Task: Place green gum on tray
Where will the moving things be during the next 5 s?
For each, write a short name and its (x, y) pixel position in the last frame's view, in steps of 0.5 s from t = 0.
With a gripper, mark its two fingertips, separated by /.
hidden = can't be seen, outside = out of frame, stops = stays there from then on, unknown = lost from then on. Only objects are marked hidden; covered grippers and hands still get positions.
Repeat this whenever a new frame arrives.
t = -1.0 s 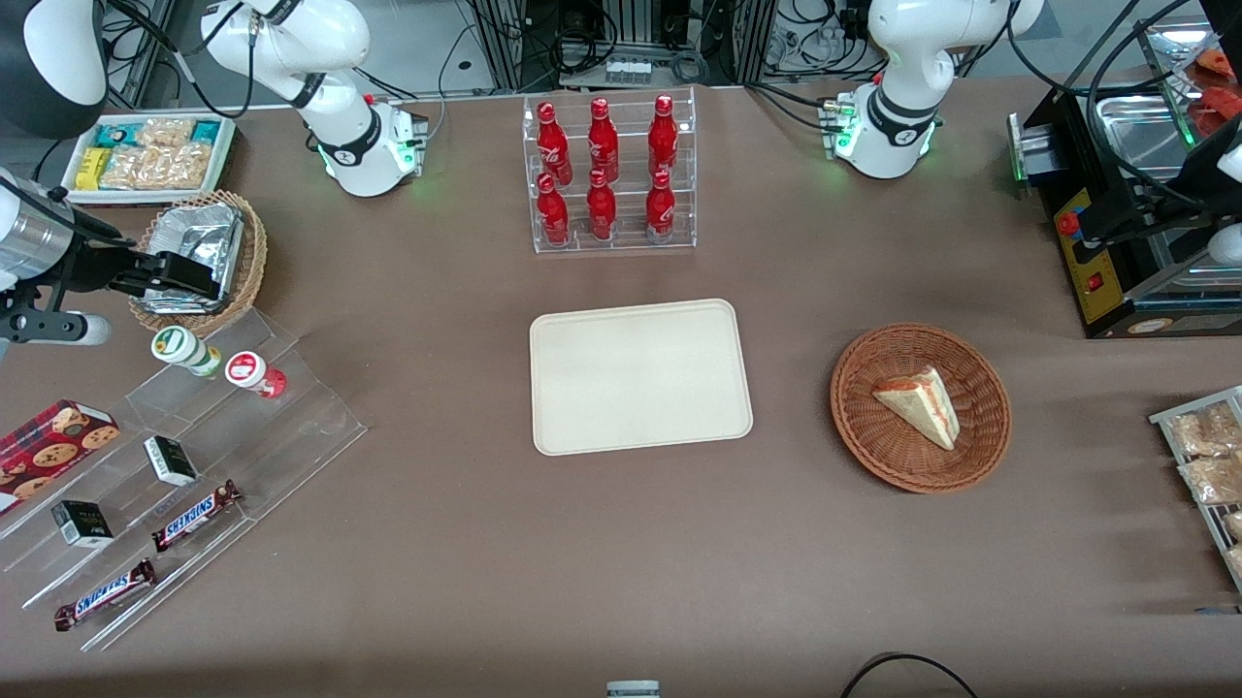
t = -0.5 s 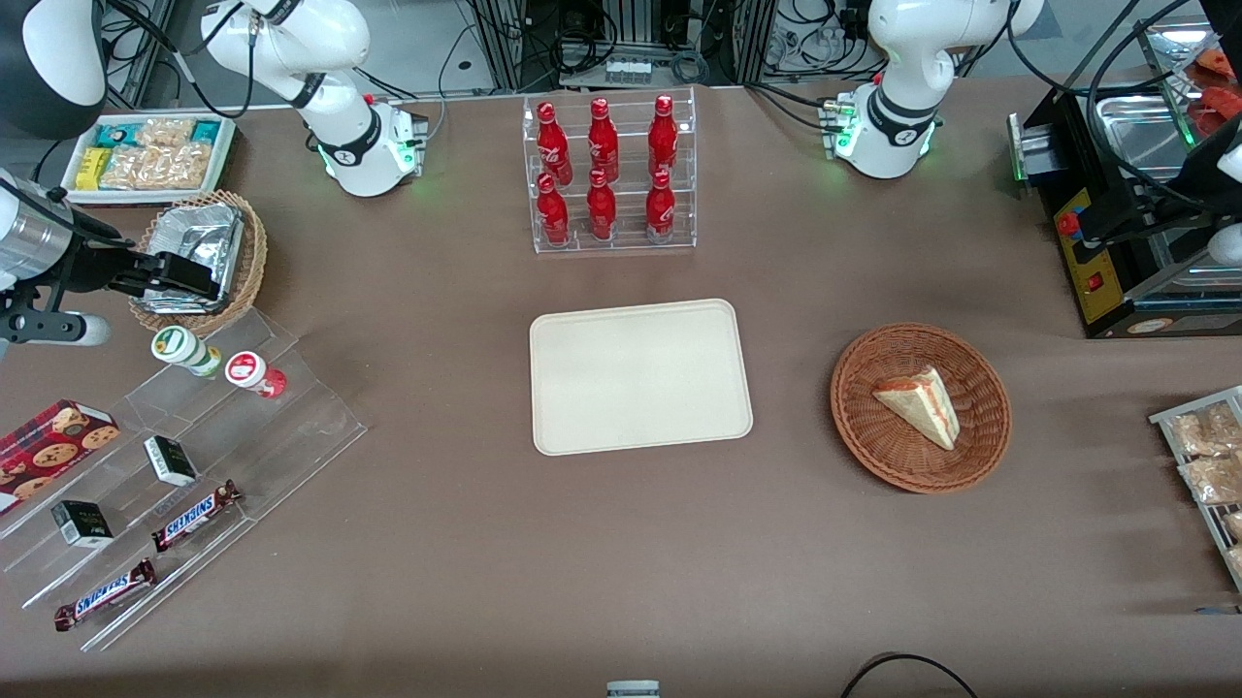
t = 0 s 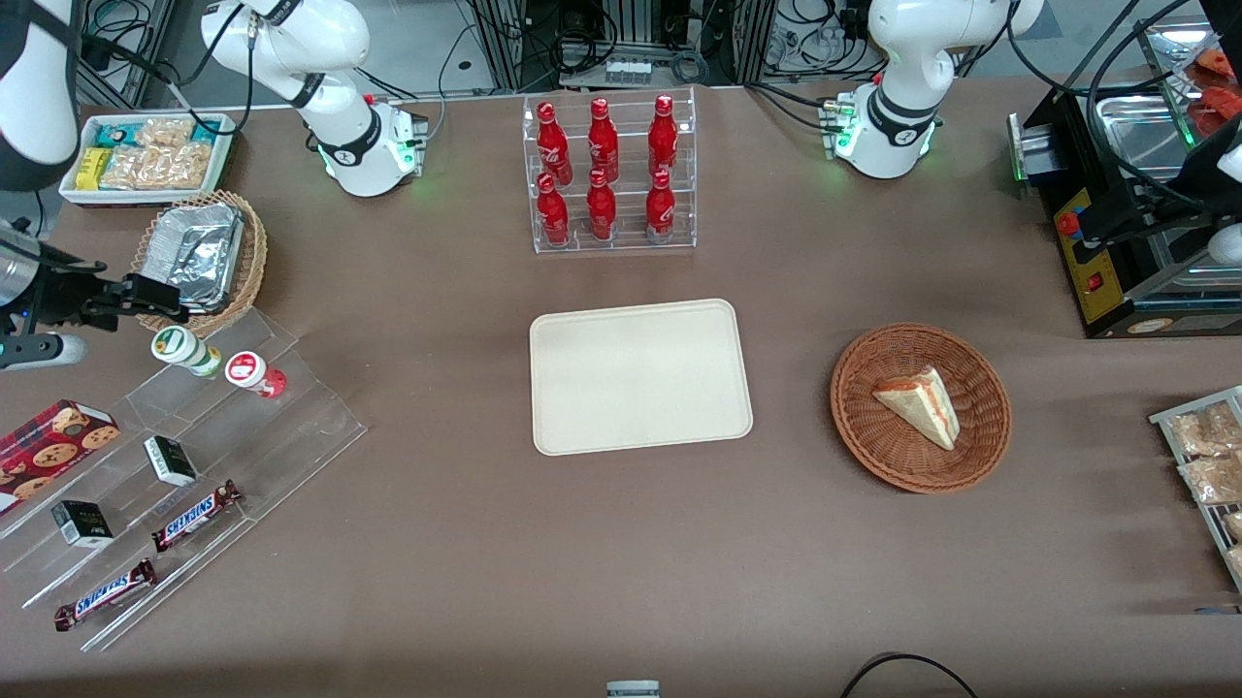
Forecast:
green gum bottle: (186, 351) (186, 351) (186, 351) (186, 351) (186, 351) (186, 351) (210, 344) (269, 325) (318, 310) hidden hidden
gripper: (120, 323)/(186, 316) (116, 362)/(179, 336) (127, 365)/(185, 335) (140, 363)/(195, 334) (145, 370)/(200, 343) (164, 366)/(196, 350) (166, 362)/(198, 345) (169, 342)/(203, 322) (323, 314)/(360, 300) (490, 324)/(526, 321) (587, 364)/(619, 364)

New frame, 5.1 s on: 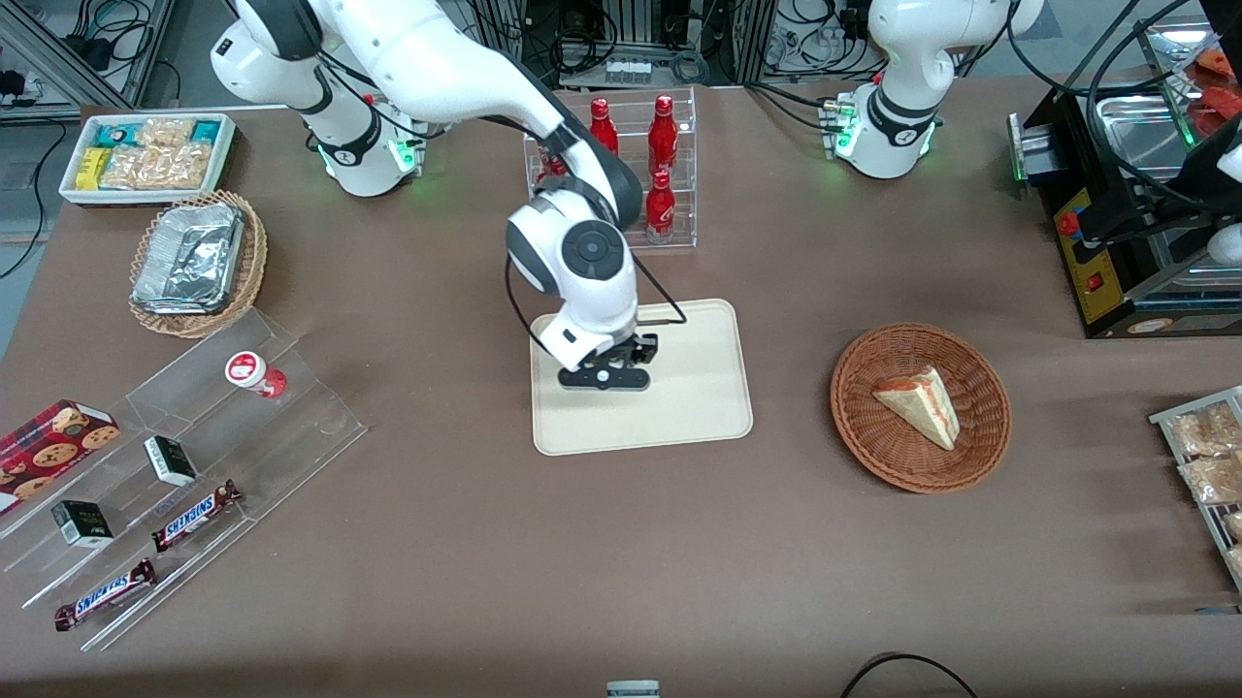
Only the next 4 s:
gripper: (599, 366)/(630, 366) (615, 367)/(644, 368) (604, 371)/(652, 373) (561, 358)/(618, 364) (401, 293)/(468, 293) (220, 251)/(287, 251) (131, 239)/(197, 240) (124, 244)/(192, 244) (109, 273)/(178, 275)

